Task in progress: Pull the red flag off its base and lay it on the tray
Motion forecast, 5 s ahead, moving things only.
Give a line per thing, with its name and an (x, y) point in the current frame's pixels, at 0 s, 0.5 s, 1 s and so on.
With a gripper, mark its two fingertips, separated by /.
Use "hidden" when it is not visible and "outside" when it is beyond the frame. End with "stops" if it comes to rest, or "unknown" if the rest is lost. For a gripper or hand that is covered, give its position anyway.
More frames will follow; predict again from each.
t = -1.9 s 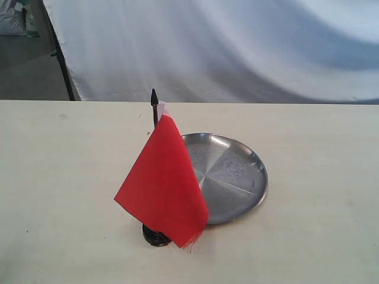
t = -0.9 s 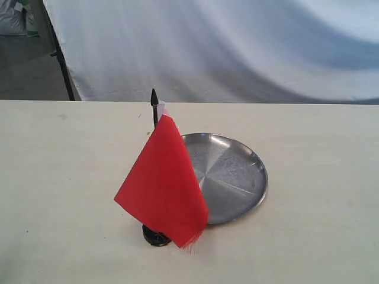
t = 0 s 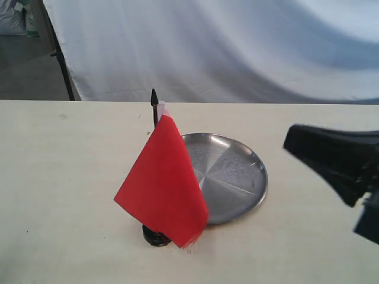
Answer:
red flag on black pole: (162, 181) (161, 181) (156, 179) (150, 173) (148, 160) (151, 131) (182, 130) (196, 164) (192, 178) stops
round steel tray: (206, 179) (206, 179) (206, 179) (206, 179) (206, 179) (206, 179) (206, 179) (213, 183) (218, 186) stops
robot's right gripper: (293, 131)/(293, 131) (202, 221)/(205, 218) (155, 203)/(169, 186) (150, 184)/(167, 168) (156, 178)/(158, 176) (145, 155)/(147, 154) (195, 141)/(197, 141) (195, 173)/(202, 174) (186, 171)/(211, 175) (181, 121)/(205, 125) (232, 97)/(232, 97)

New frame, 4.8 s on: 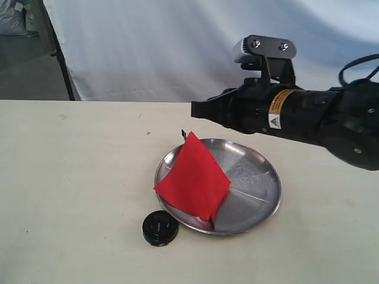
robot's right gripper: (210, 105)/(211, 105) (258, 87)/(258, 87) (309, 117)/(309, 117) (363, 120)/(363, 119) (370, 116)/(370, 116) (367, 124)/(367, 124) (342, 206)/(342, 206) (353, 222)/(353, 222) (362, 255)/(362, 255) (362, 256)/(362, 256) (361, 259)/(361, 259)

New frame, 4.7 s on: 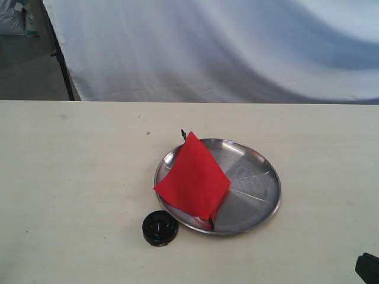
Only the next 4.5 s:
robot's right gripper: (362, 257)/(362, 257) (361, 259)/(361, 259) outside outside stops

